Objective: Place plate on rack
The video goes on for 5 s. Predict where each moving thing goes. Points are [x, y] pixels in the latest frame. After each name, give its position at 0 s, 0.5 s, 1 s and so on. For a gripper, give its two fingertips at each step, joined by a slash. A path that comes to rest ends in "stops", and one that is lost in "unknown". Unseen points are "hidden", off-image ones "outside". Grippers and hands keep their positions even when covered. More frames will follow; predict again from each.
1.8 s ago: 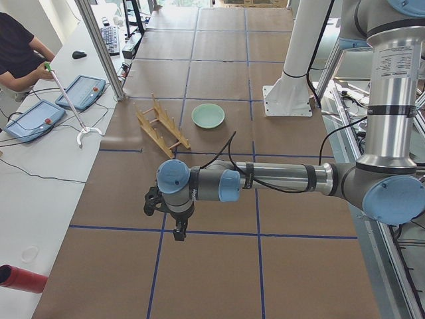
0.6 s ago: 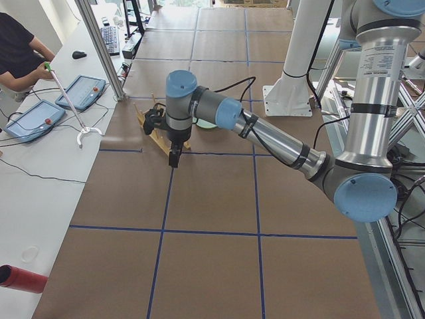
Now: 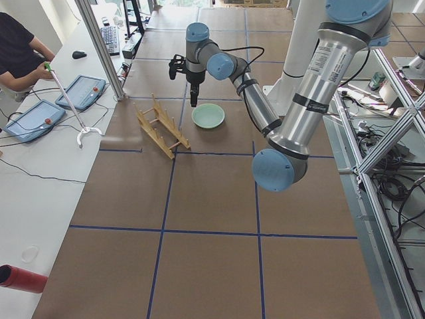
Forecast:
light green plate: [208, 116] [208, 116] [208, 116] [208, 116] [208, 116] [208, 116] [209, 115] [211, 115] [209, 103] [204, 89] [182, 77]
robot's left gripper: [193, 108]/[194, 93] [204, 100]/[204, 88] [207, 106]/[208, 95] [211, 108]/[211, 98] [210, 110]/[210, 100] [210, 111]/[211, 101] [211, 110]/[211, 104] [211, 107]/[211, 105] [213, 95]/[213, 94] [205, 74]/[205, 73] [180, 47]/[180, 46]

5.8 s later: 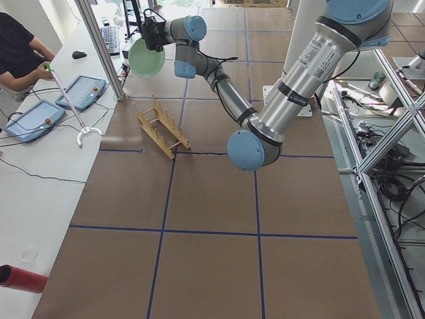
light green plate: [147, 58] [145, 67] [143, 77] [141, 86] [142, 91] [143, 96] [144, 99] [145, 100] stops
robot's left gripper: [144, 37]/[144, 37] [136, 52]/[136, 52] [139, 66]/[139, 65] [141, 69]/[141, 68] [141, 73]/[141, 73] [143, 78]/[143, 77] [146, 85]/[146, 84] [146, 90]/[145, 85] [150, 98]/[147, 80] [149, 99]/[150, 82] [143, 99]/[149, 83]

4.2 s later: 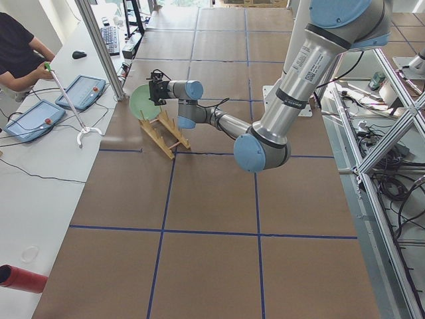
robot's left gripper: [150, 98]/[148, 80] [146, 99]/[149, 81] [144, 104]/[151, 88] [137, 126]/[147, 110] [132, 158]/[143, 141] [154, 205]/[162, 184] [184, 230]/[189, 206] [188, 232]/[192, 209] stops

